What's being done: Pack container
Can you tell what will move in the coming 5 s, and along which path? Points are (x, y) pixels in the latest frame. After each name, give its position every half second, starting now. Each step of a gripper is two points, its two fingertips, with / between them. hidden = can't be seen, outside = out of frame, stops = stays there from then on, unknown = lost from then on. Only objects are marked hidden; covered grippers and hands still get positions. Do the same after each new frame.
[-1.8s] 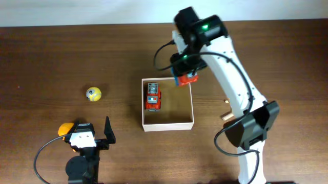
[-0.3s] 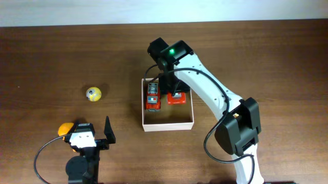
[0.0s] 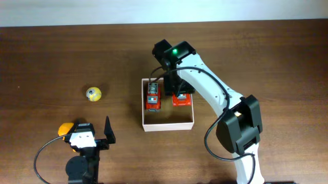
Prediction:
robot's right gripper: (173, 94)/(188, 93) (173, 92)/(187, 91) (171, 92)/(185, 91) (172, 95)/(186, 94) (167, 95)/(189, 93) (164, 93)/(178, 93) (163, 93)/(173, 92) (162, 99)/(169, 98) (164, 106)/(171, 105) (163, 102)/(170, 101) (166, 100)/(173, 99)

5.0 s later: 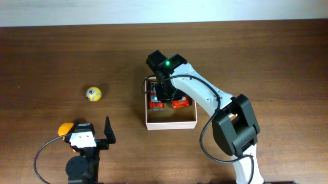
red toy fire truck: (179, 96) (180, 93) (183, 92) (186, 91) stops
robot's right gripper: (166, 100)/(173, 99) (163, 96)/(170, 94) (164, 96)/(171, 94) (170, 95)/(178, 93) (168, 93)/(178, 91) (165, 84)/(175, 81) (203, 80)/(214, 79) (224, 80)/(237, 81) (238, 75)/(256, 79) (227, 106)/(252, 116) (219, 109)/(233, 120)

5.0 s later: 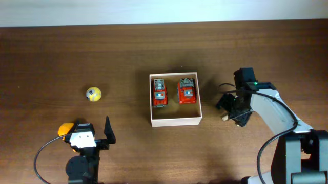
robot's right gripper: (219, 109)/(233, 120) (224, 108)/(234, 117) (224, 111)/(232, 119) (225, 111)/(230, 117) (226, 114)/(230, 118) (227, 114)/(230, 118) (227, 110)/(231, 113) (227, 110)/(231, 113) stops

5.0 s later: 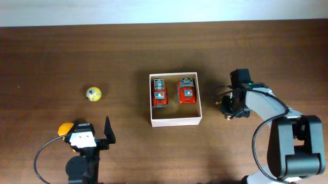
yellow wooden rattle drum: (231, 107) (230, 106) (230, 106) (230, 106) (230, 106) (230, 106) (231, 100) (231, 81) (215, 68) (185, 68) (172, 76)
robot's right gripper: (228, 112)/(231, 113) (228, 101)/(233, 102) (229, 104)/(234, 106) (227, 109)/(232, 111) (227, 110)/(229, 111) (228, 111)/(229, 111) (228, 104)/(229, 104) (231, 85)/(232, 85) (214, 68)/(216, 68) (183, 76)/(184, 76) (169, 86)/(170, 86)

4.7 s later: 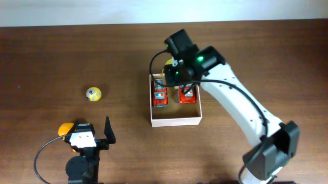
yellow wooden rattle drum: (172, 72) (171, 79) (171, 86) (172, 89) (172, 95) stops
robot's left gripper: (78, 120)/(106, 118) (78, 120)/(106, 118) (78, 120)/(106, 118) (78, 120)/(106, 118) (78, 120)/(106, 118) (78, 120)/(106, 118) (78, 120)/(106, 118) (78, 120)/(106, 118) (78, 120)/(106, 118) (71, 116)/(100, 111) (68, 111)/(99, 105)
robot's right gripper: (172, 78)/(173, 78) (168, 87)/(169, 87) (169, 90)/(170, 90) (165, 90)/(179, 89) (165, 88)/(181, 87) (197, 60)/(216, 62) (244, 56)/(269, 64) (252, 59)/(278, 65) stops

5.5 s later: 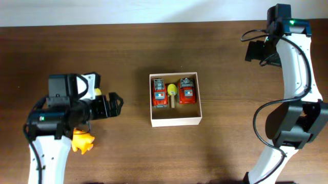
orange toy animal: (76, 138) (76, 138) (76, 138) (76, 138) (76, 138) (76, 138) (75, 133) (77, 102) (101, 59) (149, 49) (172, 66)
robot's left gripper: (98, 104)/(123, 101) (88, 128)/(107, 109) (81, 149)/(92, 126) (70, 145)/(83, 122) (70, 149)/(79, 135) (73, 141)/(75, 139) (75, 141)/(75, 141) (70, 105)/(70, 105) (98, 55)/(98, 55) (150, 51)/(150, 51) (168, 87)/(168, 87)

